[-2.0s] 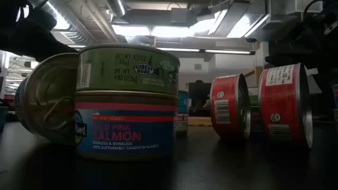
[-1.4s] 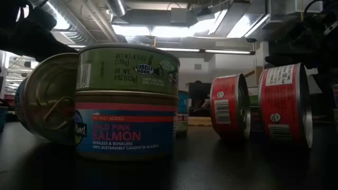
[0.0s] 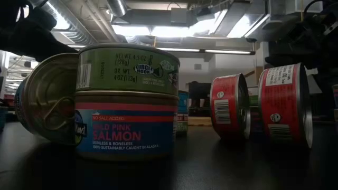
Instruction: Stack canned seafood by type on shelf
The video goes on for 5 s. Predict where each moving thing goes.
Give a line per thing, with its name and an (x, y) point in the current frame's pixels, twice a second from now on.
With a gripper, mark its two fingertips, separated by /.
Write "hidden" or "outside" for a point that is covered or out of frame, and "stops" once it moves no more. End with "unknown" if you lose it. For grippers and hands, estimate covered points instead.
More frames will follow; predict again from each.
red seafood can: (285, 106) (285, 106) (285, 106) (285, 106) (285, 106) (285, 106) (285, 106) (285, 106) (286, 104) (267, 60) (212, 15)
right gripper: (265, 66)/(266, 59) (263, 65)/(261, 57) (266, 41)/(268, 22) (259, 26)/(268, 6) (252, 24)/(267, 17) (250, 27)/(267, 37) (260, 74)/(301, 57) (267, 87)/(312, 82) (268, 89)/(306, 86) (251, 49)/(288, 44) (198, 10)/(225, 9)

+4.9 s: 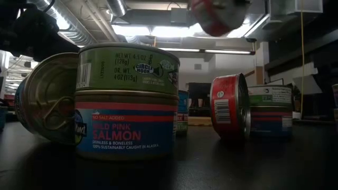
red seafood can: (219, 8) (181, 44) hidden hidden hidden hidden hidden hidden hidden hidden hidden
right gripper: (203, 3)/(233, 0) (177, 38)/(193, 44) (163, 73)/(176, 79) (161, 91)/(172, 96) (161, 96)/(172, 100) (161, 98)/(172, 102) (161, 99)/(172, 103) (160, 99)/(174, 102) (164, 93)/(181, 97) (171, 75)/(192, 79) (188, 53)/(204, 39)

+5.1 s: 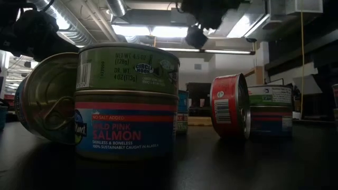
red seafood can: (230, 107) (230, 107) (230, 107) (230, 107) (230, 107) (230, 107) (208, 84) (185, 60) hidden hidden hidden
right gripper: (191, 49)/(207, 31) (199, 60)/(222, 48) (206, 72)/(238, 66) (213, 84)/(252, 83) (217, 90)/(253, 89) (217, 90)/(252, 89) (196, 73)/(224, 75) (176, 55)/(196, 60) (167, 57)/(182, 62) (164, 71)/(179, 76) (162, 85)/(176, 90)

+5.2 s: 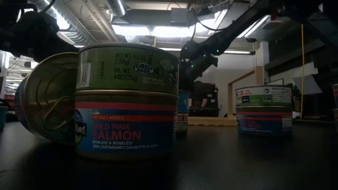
left gripper: (74, 62)/(86, 53) (74, 62)/(86, 53) (74, 62)/(86, 53) (74, 62)/(86, 53) (74, 62)/(86, 53) (74, 62)/(86, 53) (81, 55)/(87, 43) (101, 36)/(97, 21) (109, 27)/(101, 7) (64, 47)/(86, 18) (10, 76)/(82, 37)
right gripper: (161, 91)/(174, 95) (161, 92)/(174, 96) (161, 93)/(174, 97) (161, 94)/(173, 98) (161, 95)/(173, 99) (160, 93)/(174, 97) (163, 82)/(178, 87) (175, 58)/(185, 65) (192, 40)/(196, 45) (199, 27)/(208, 29) (198, 16)/(208, 23)

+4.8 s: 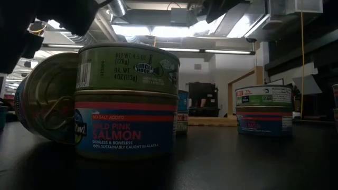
blue salmon can: (58, 99) (58, 99) (58, 99) (67, 99) (81, 100) (87, 101) (102, 93) (127, 76) (152, 59) (177, 58) (195, 74)
left gripper: (9, 74)/(80, 36) (15, 78)/(86, 37) (31, 78)/(91, 35) (55, 77)/(93, 43) (67, 80)/(94, 61) (66, 85)/(95, 67) (78, 82)/(106, 65) (102, 70)/(128, 54) (127, 58)/(150, 44) (144, 55)/(184, 45) (174, 73)/(200, 63)
right gripper: (198, 16)/(208, 23) (198, 16)/(208, 22) (199, 16)/(209, 23) (200, 16)/(211, 24) (201, 16)/(212, 25) (201, 16)/(213, 25) (205, 16)/(215, 27) (214, 17)/(219, 32) (222, 18)/(222, 36) (213, 53)/(223, 54) (214, 59)/(218, 65)

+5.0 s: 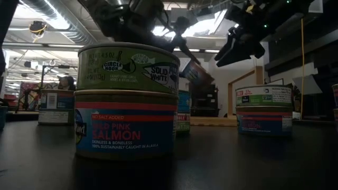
blue salmon can: (196, 75) (196, 92) (190, 96) hidden hidden hidden hidden hidden hidden hidden hidden
left gripper: (176, 74)/(201, 64) (177, 90)/(201, 83) (172, 94)/(196, 87) (167, 97)/(189, 90) (161, 99)/(183, 92) (156, 100)/(177, 94) stops
right gripper: (214, 59)/(218, 66) (215, 59)/(218, 66) (208, 67)/(210, 76) (207, 71)/(208, 79) (206, 74)/(207, 81) (205, 76)/(207, 83) (206, 77)/(208, 84) stops

